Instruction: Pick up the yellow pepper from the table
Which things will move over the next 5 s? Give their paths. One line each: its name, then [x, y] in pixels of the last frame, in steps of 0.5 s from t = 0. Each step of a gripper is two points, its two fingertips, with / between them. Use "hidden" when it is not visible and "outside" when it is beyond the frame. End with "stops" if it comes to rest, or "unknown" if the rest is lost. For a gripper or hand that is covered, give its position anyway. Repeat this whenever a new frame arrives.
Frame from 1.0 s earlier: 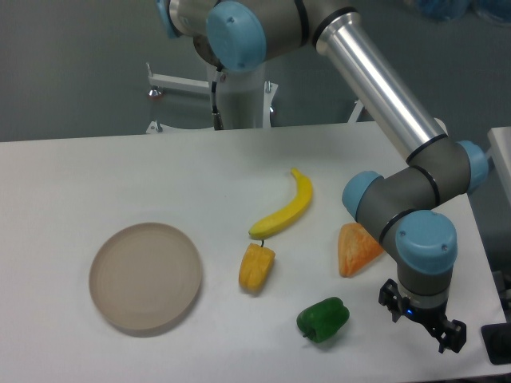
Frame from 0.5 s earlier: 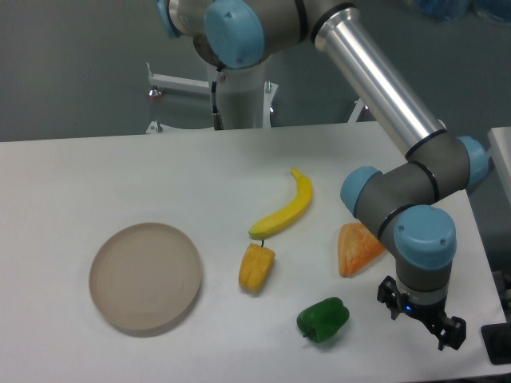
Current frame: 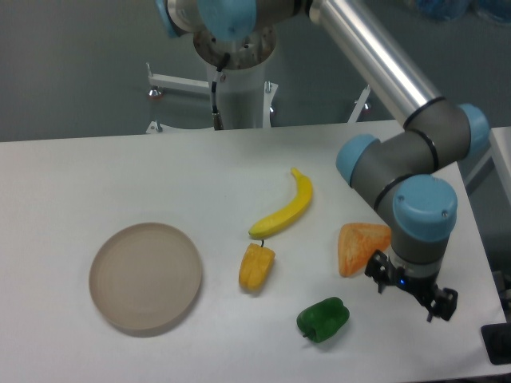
yellow pepper: [256, 266] [256, 266] [256, 266] [256, 266] [256, 266] [256, 266] [256, 266] [262, 269] [267, 271] [273, 273] [313, 275]
gripper: [430, 319]/[384, 293] [401, 275]/[354, 255] [350, 243]/[306, 227] [310, 261]/[267, 246] [288, 264]/[247, 248] [287, 260]/[247, 245] [284, 260]/[245, 245] [279, 263]/[244, 249] [272, 262]/[250, 253] [288, 267]/[267, 258] [350, 267]/[329, 254]

